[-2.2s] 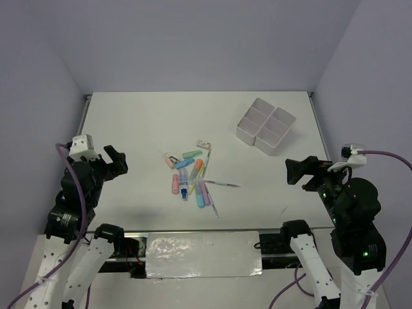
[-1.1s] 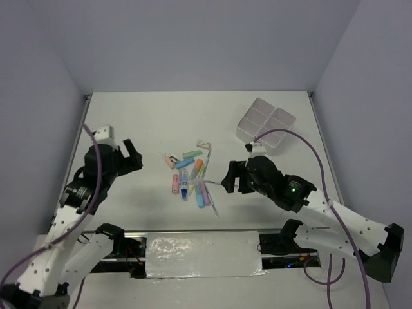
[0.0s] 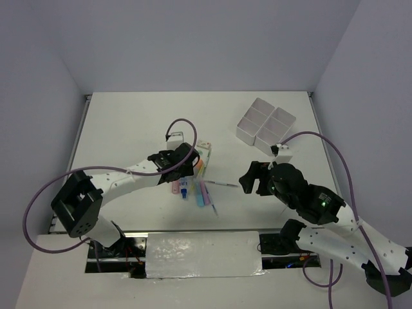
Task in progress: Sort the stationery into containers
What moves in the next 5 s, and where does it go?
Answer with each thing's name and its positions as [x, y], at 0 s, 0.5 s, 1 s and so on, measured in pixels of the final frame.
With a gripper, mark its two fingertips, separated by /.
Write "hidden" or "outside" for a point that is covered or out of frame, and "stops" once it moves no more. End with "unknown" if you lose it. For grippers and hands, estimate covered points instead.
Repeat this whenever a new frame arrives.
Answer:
clear bottle with blue cap: [183, 184] [183, 184] [183, 184] [183, 184] [186, 182] [195, 176] [201, 170] [200, 169] [199, 172] [203, 180] [207, 186]
robot's left gripper: [172, 170]/[188, 168] [176, 172]/[190, 171] [176, 171]/[187, 169] [179, 171]/[188, 170] [179, 168]/[186, 167] [185, 157]/[192, 156] [196, 154]/[203, 152] [196, 153]/[202, 151] [192, 153]/[201, 151] [190, 157]/[209, 157] [196, 175]/[211, 180]
robot's right gripper: [240, 179]/[259, 178] [238, 183]/[257, 182] [235, 185]/[253, 183] [233, 186]/[251, 184] [231, 185]/[250, 183] [215, 191]/[228, 186] [196, 189]/[202, 182] [196, 184]/[201, 179] [197, 181]/[200, 179] [209, 189]/[212, 184] [215, 194]/[217, 188]

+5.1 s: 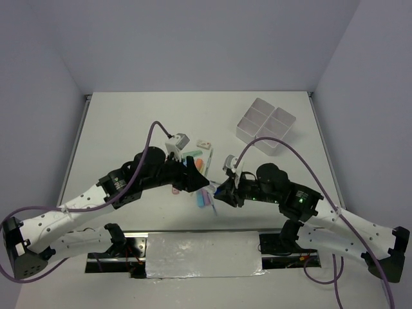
clear bottle with blue cap: [209, 187] [204, 185] [199, 182] [195, 180] [196, 180] [198, 178] [203, 169] [208, 160] [251, 134] [285, 114] [287, 115]
robot's left gripper: [200, 178]/[209, 182] [203, 176]/[208, 179] [192, 176]/[196, 178] [187, 173]/[187, 176] [186, 173]/[186, 176] [187, 173]/[187, 177] [187, 173]/[186, 177] [173, 152]/[185, 148] [138, 158]/[162, 157] [141, 168]/[163, 174] [144, 167]/[166, 174]
robot's right gripper: [214, 195]/[216, 190] [214, 201]/[221, 181] [208, 184]/[217, 171] [208, 184]/[213, 176] [207, 191]/[209, 181] [205, 183]/[208, 175] [204, 182]/[206, 178] [218, 159]/[221, 157] [282, 116]/[287, 117] [287, 107]/[292, 109] [289, 110]/[294, 111]

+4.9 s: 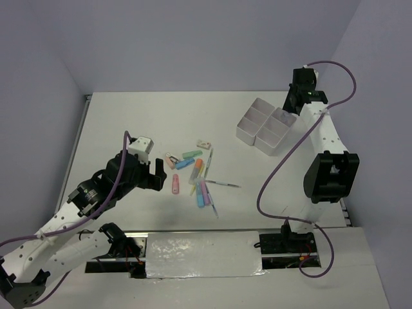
clear bottle with blue cap: [287, 115] [285, 120] stops
grey-blue pen: [222, 183] [222, 183] [222, 183] [222, 183] [222, 183] [221, 183] [223, 179] [229, 167] [231, 159] [226, 161] [222, 163]
green and white pen: [209, 163] [209, 163] [209, 163] [209, 163] [209, 163] [214, 148] [227, 128] [234, 122] stops
robot's left gripper: [144, 168]/[166, 174] [144, 167]/[166, 174] [142, 167]/[164, 172] [141, 167]/[163, 171] [142, 167]/[164, 172] [142, 167]/[164, 172] [149, 169]/[170, 173] [185, 153]/[200, 157] [206, 145]/[215, 152] [217, 150]/[226, 157] [225, 154]/[226, 154]
robot's right gripper: [288, 109]/[293, 110] [280, 110]/[295, 114] [231, 143]/[246, 140] [215, 186]/[225, 179] [217, 183]/[222, 177] [220, 185]/[223, 182] [226, 185]/[226, 185] [237, 153]/[237, 153] [228, 163]/[228, 163] [223, 163]/[223, 163] [222, 164]/[222, 164]

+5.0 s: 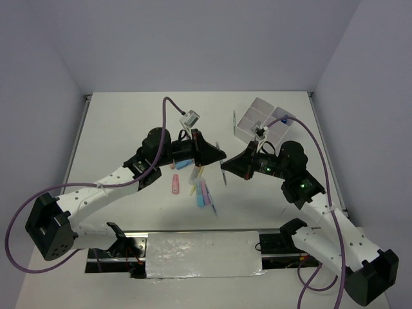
grey-blue pen: [221, 164] [238, 112] [253, 93] hidden hidden hidden hidden hidden hidden hidden hidden
robot's left gripper: [225, 154]/[226, 154] [240, 99]/[241, 100] [257, 80]/[259, 81] [252, 89]/[253, 90] [244, 99]/[258, 104] [232, 71]/[250, 72] [226, 101]/[241, 101] [228, 103]/[241, 104] [228, 111]/[241, 112] [225, 118]/[238, 120] [226, 122]/[238, 124]
robot's right gripper: [222, 164]/[222, 164] [252, 157]/[268, 159] [277, 159]/[292, 165] [269, 159]/[286, 163] [266, 159]/[283, 162] [267, 161]/[283, 165] [270, 166]/[286, 169] [269, 167]/[285, 170] [269, 168]/[285, 171] [269, 169]/[285, 171] [274, 171]/[288, 172]

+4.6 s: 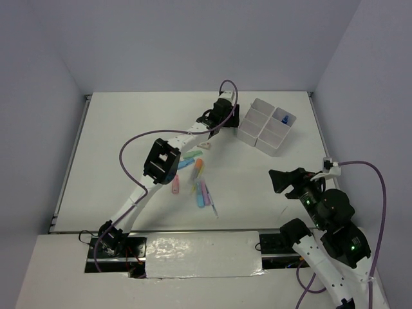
green and white pen: [234, 122] hidden hidden hidden hidden hidden [227, 158] [228, 156] [243, 124] hidden hidden
robot's left gripper: [226, 119]/[239, 121] [226, 123]/[237, 124] [224, 124]/[230, 125] [220, 130]/[222, 131] [217, 145]/[219, 146] [211, 161]/[213, 161] [216, 163]/[217, 164] [222, 168]/[224, 169] [190, 161]/[211, 166] [160, 175]/[182, 178] [158, 173]/[180, 175]
robot's right gripper: [270, 169]/[286, 171] [274, 171]/[289, 172] [277, 173]/[292, 174] [282, 175]/[296, 175] [284, 177]/[297, 177] [252, 168]/[266, 173] [232, 156]/[245, 162] [226, 154]/[226, 155] [241, 122]/[242, 122] [263, 89]/[264, 90] [264, 87]/[266, 87]

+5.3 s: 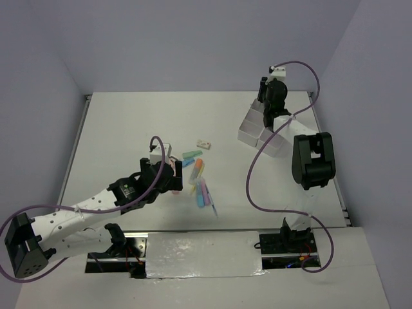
thin yellow pen: [197, 180] [197, 180] [197, 180] hidden hidden hidden [199, 174] [200, 171] [222, 148] [262, 109] hidden
robot's left gripper: [159, 174]/[181, 176] [161, 178]/[183, 180] [173, 179]/[191, 182] [183, 183]/[194, 187] [189, 185]/[196, 188] [192, 187]/[192, 187] [194, 181]/[194, 181] [197, 183]/[197, 183] [183, 178]/[203, 183] [180, 187]/[199, 193] [188, 190]/[205, 198]
robot's right gripper: [262, 88]/[268, 88] [262, 86]/[279, 89] [231, 133]/[244, 134] [237, 144]/[249, 144] [237, 146]/[249, 146] [232, 148]/[244, 147] [209, 164]/[222, 165] [201, 162]/[208, 163] [211, 150]/[212, 150] [269, 94]/[270, 95] [272, 81]/[274, 82]

